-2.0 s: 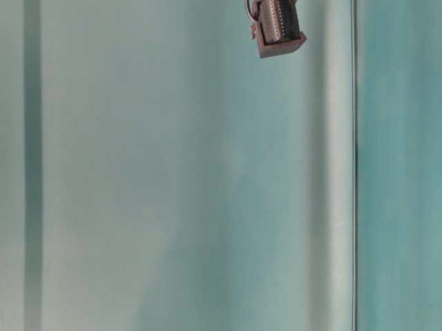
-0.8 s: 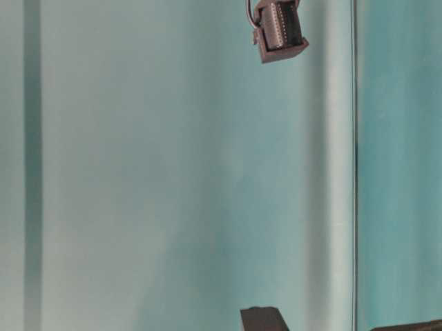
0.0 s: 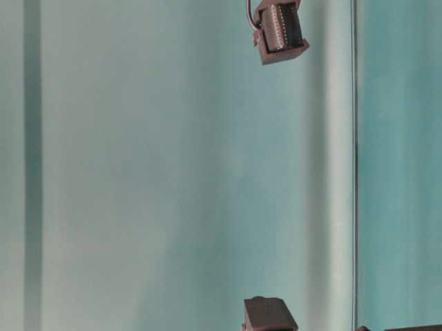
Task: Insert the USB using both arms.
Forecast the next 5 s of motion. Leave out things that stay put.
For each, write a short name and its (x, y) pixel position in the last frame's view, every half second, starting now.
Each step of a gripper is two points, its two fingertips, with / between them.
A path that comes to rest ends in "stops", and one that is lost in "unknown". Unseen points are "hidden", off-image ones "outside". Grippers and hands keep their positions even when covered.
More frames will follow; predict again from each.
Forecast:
black USB cable plug: hidden hidden (413, 15) (353, 17) (290, 33) (277, 28) (292, 57) (267, 84) (261, 97) stops
black USB cable socket: hidden hidden hidden (321, 325) (248, 329) (253, 309) (258, 245) (266, 213) (275, 192) (286, 186) (287, 175)
left gripper: outside outside outside outside (298, 19)/(306, 10) (282, 19)/(291, 12) (285, 51)/(301, 42) (259, 78)/(277, 71) (251, 91)/(272, 86) stops
right gripper: outside outside outside outside outside (238, 306)/(268, 306) (244, 242)/(274, 242) (252, 211)/(282, 209) (260, 191)/(291, 189) (271, 186)/(303, 182) (272, 174)/(304, 171)

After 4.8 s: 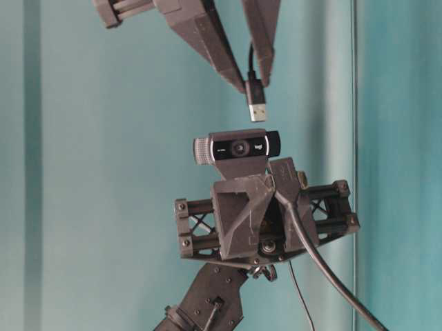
black USB cable plug: (256, 97) (265, 98) (274, 99) (279, 99) (285, 99) (291, 102) (298, 105) (301, 108) (302, 111) (303, 113) (299, 110)
black USB cable socket: (285, 181) (290, 166) (294, 152) (295, 147) (296, 141) (304, 140) (311, 138) (314, 141) (314, 145) (315, 146) (310, 143)
left gripper: (245, 93)/(266, 86) (254, 94)/(275, 87) (261, 95)/(284, 88) (267, 96)/(289, 88) (272, 96)/(294, 88) (280, 102)/(302, 94) (287, 108)/(310, 99) (290, 113)/(313, 104) (291, 117)/(315, 108) (293, 120)/(317, 110) (289, 120)/(325, 108)
right gripper: (269, 181)/(302, 177) (275, 165)/(307, 162) (279, 152)/(312, 149) (280, 147)/(313, 143) (282, 141)/(314, 137) (288, 138)/(320, 133) (295, 134)/(327, 130) (296, 134)/(328, 129) (296, 134)/(328, 130) (296, 133)/(328, 129) (291, 129)/(322, 124)

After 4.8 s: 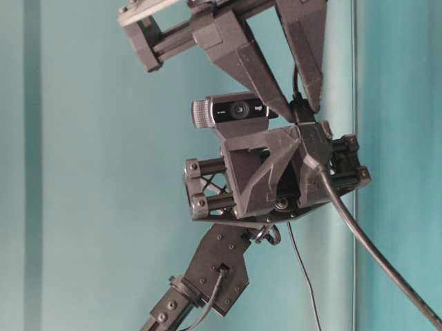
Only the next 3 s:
black USB cable plug: (303, 113) (292, 105) (307, 101) (359, 103) (401, 104) hidden hidden
black USB cable socket: (314, 146) (305, 138) (320, 134) (375, 137) (418, 140) hidden hidden
left gripper: (292, 121)/(316, 112) (284, 118)/(338, 101) (278, 116)/(351, 94) outside outside outside outside
right gripper: (294, 132)/(326, 127) (285, 124)/(316, 120) (304, 121)/(330, 117) (368, 124)/(382, 123) (419, 127)/(423, 127) outside outside

